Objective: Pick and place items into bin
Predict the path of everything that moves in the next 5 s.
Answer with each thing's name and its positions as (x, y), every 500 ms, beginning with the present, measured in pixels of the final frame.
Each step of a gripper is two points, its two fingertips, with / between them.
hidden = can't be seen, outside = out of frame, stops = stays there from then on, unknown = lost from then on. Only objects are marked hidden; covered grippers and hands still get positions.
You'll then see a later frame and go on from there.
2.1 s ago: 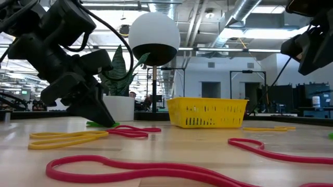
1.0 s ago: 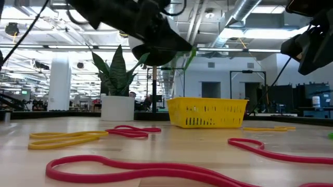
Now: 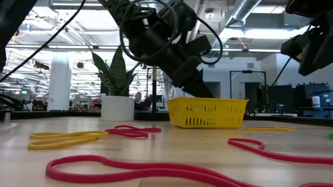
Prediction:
green rubber band: (331, 136) (331, 136) (331, 136) (331, 136) (330, 136) (330, 136) (330, 136) (269, 87) (220, 63) (200, 72) hidden
robot's left gripper: (214, 103)/(214, 103) (210, 105)/(210, 106) (219, 88)/(221, 88) (183, 16)/(181, 13) (126, 9)/(120, 4) (105, 34)/(101, 29) (105, 37)/(102, 32) (105, 38)/(102, 34) (105, 39)/(101, 34) (105, 40)/(101, 35) (104, 43)/(101, 39)
robot's right gripper: (315, 67)/(302, 73) (322, 79)/(312, 85) outside outside outside outside outside (306, 115)/(306, 115) (218, 44)/(218, 44) (210, 92)/(210, 92) (219, 115)/(219, 115)

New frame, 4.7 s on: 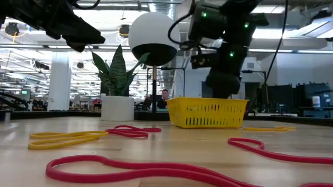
yellow rubber band: (270, 129) (270, 129) (270, 129) (270, 129) (270, 129) (270, 129) (270, 129) (270, 129) (260, 110) (233, 75) (199, 79)
robot's left gripper: (104, 41)/(101, 37) (105, 43)/(101, 39) (105, 43)/(101, 39) (103, 45)/(99, 41) (103, 44)/(99, 40) (103, 44)/(99, 40) (103, 44)/(99, 40) (103, 45)/(99, 41) (103, 45)/(99, 41) (103, 46)/(99, 42) (101, 48)/(98, 45)
robot's right gripper: (215, 108)/(215, 108) (219, 116)/(219, 115) (224, 107)/(224, 105) (250, 52)/(249, 52) (285, 73)/(281, 74) (280, 110)/(275, 109) (278, 128)/(274, 127) (279, 132)/(276, 131) (277, 124)/(277, 124) (222, 49)/(222, 49) (203, 83)/(203, 83)

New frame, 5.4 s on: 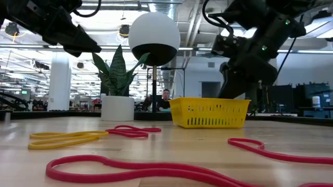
yellow rubber band: hidden hidden hidden hidden hidden hidden hidden (321, 54) (260, 45) (221, 81) hidden
robot's right gripper: (217, 105)/(217, 105) (209, 94)/(208, 94) (294, 60)/(290, 62) outside outside outside outside outside (257, 27)/(257, 27) (215, 63)/(215, 63) (208, 99)/(208, 99)

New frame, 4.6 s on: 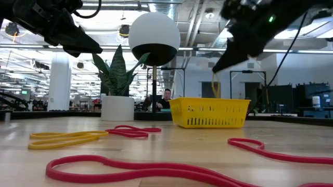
yellow rubber band: (67, 139) (67, 139) (67, 139) (67, 139) (67, 139) (67, 139) (68, 139) (84, 128) (130, 95) (176, 61) (201, 88)
robot's left gripper: (102, 51)/(99, 48) (102, 52)/(98, 48) (98, 51)/(94, 45) (81, 51)/(73, 40) (92, 109)/(85, 106) (91, 132)/(84, 132) (93, 133)/(86, 133) (86, 134)/(83, 134) (104, 106)/(104, 106) (175, 28)/(175, 28) (200, 66)/(200, 66)
robot's right gripper: (214, 70)/(214, 70) (208, 100)/(208, 100) (199, 76)/(200, 76) (202, 53)/(202, 54) (250, 56)/(249, 59) (261, 60)/(260, 62) (261, 60)/(260, 62) (256, 52)/(255, 56) (259, 52)/(257, 55) (276, 48)/(273, 53) outside

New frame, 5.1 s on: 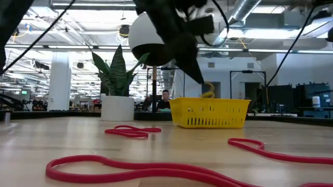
yellow rubber band: (207, 96) (206, 104) stops
yellow rubber band: hidden hidden hidden hidden hidden hidden hidden hidden hidden (273, 47) (220, 77)
robot's left gripper: (201, 83)/(201, 83) (207, 100)/(207, 100) (202, 99)/(202, 100) (170, 22)/(168, 19) (121, 18)/(116, 13) (107, 35)/(102, 30) (107, 37)/(103, 32) (108, 35)/(103, 30) (108, 35)/(103, 30) (109, 36)/(105, 32) (108, 40)/(104, 35)
robot's right gripper: outside outside outside (325, 63)/(321, 66) outside outside outside outside outside (241, 20)/(240, 20) (215, 70)/(215, 70)

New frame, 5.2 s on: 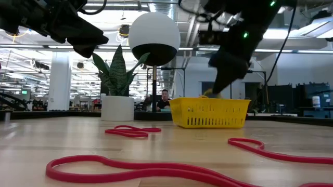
red rubber band: (133, 131) (133, 131) (133, 131) (133, 131) (132, 131) (132, 131) (132, 131) (132, 131) (132, 131) (133, 131) (169, 89)
robot's left gripper: (108, 41)/(104, 36) (104, 55)/(101, 51) (100, 70)/(98, 65) (127, 101)/(126, 98) (135, 113)/(135, 114) (128, 132)/(128, 133) (143, 85)/(143, 85) (131, 111)/(129, 112) (129, 123)/(127, 127) (130, 128)/(129, 130) (172, 64)/(172, 64)
robot's right gripper: (216, 91)/(216, 91) (217, 104)/(217, 103) (205, 91)/(206, 89) (197, 62)/(198, 62) (212, 61)/(213, 60) (214, 59)/(214, 58) (241, 49)/(241, 49) (246, 29)/(246, 30) (248, 28)/(248, 29) (248, 28)/(248, 29) (257, 26)/(257, 26)

